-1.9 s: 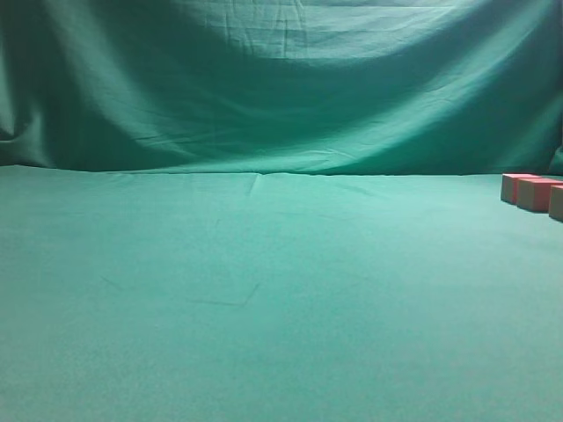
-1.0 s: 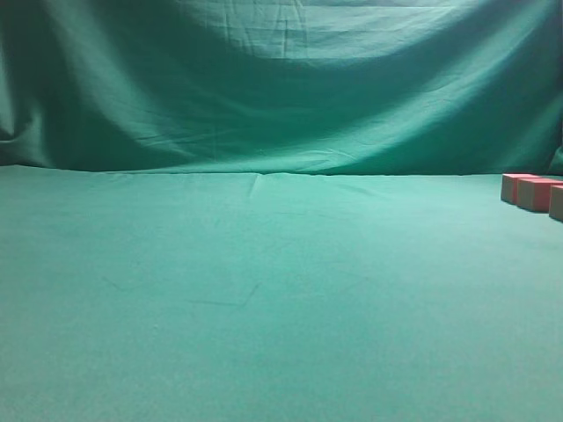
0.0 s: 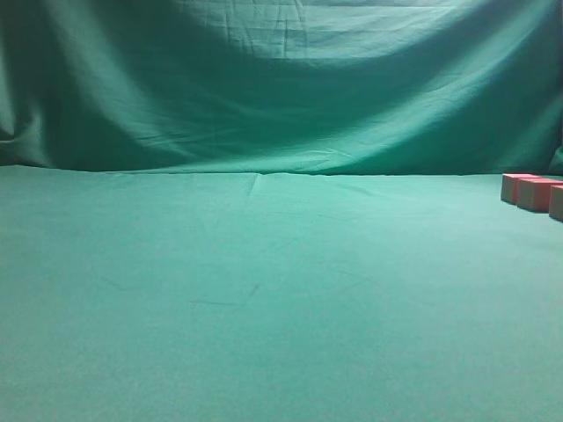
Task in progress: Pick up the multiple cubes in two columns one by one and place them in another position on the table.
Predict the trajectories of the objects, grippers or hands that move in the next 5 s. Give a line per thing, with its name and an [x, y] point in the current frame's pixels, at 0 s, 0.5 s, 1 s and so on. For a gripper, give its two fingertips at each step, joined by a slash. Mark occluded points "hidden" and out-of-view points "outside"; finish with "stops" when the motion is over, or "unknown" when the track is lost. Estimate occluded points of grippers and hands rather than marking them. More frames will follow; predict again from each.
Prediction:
pink cube: hidden hidden hidden hidden hidden hidden hidden hidden [381, 88] [357, 130] [351, 158]
black robot gripper: outside outside outside outside outside outside outside outside [365, 102]/[394, 98] [344, 144]/[368, 140] [337, 172]/[363, 167]

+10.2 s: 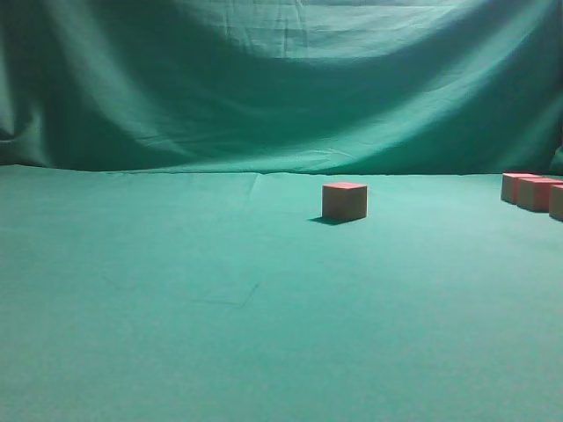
pink cube: hidden hidden hidden hidden [287, 104] [280, 130] [272, 162] [279, 176] [288, 187] [293, 193] [293, 195]
black robot gripper: outside outside outside outside [272, 116]/[296, 113] [269, 144]/[288, 140] [266, 178]/[277, 172] [273, 191]/[284, 186] [282, 202]/[294, 197] [286, 208]/[299, 203] [283, 212]/[302, 202]

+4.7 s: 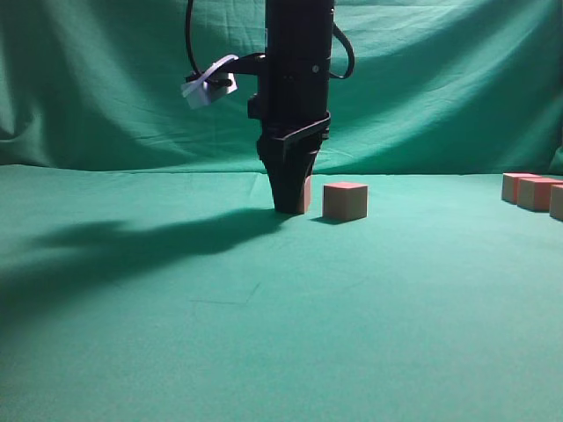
black robot gripper: [287, 210]/[299, 205] [279, 213]/[304, 199] [271, 83]/[313, 68] outside outside outside outside outside outside outside outside

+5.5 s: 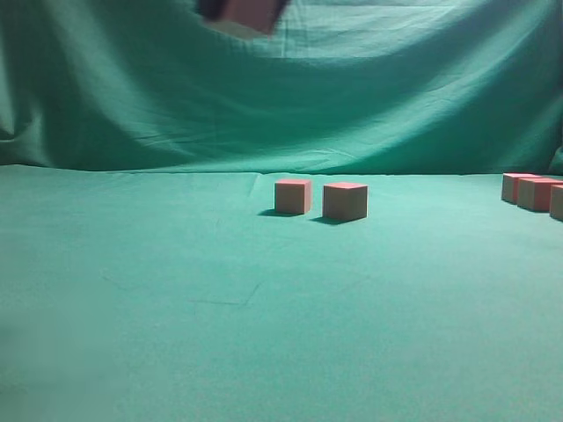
pink cube: [244, 11] [176, 48] [198, 93] [220, 116] [223, 140] [226, 163] [230, 165] [230, 178] [233, 185] [237, 193] [239, 197]
black robot gripper: [209, 17]/[272, 26] [149, 59]/[200, 64] [178, 108]/[215, 105] [206, 132]/[233, 126] [215, 156]/[231, 150] [223, 179]/[231, 173] [229, 182]/[232, 176] [229, 196]/[232, 189] [232, 203]/[236, 196] [236, 211]/[239, 203] [237, 215]/[243, 204]

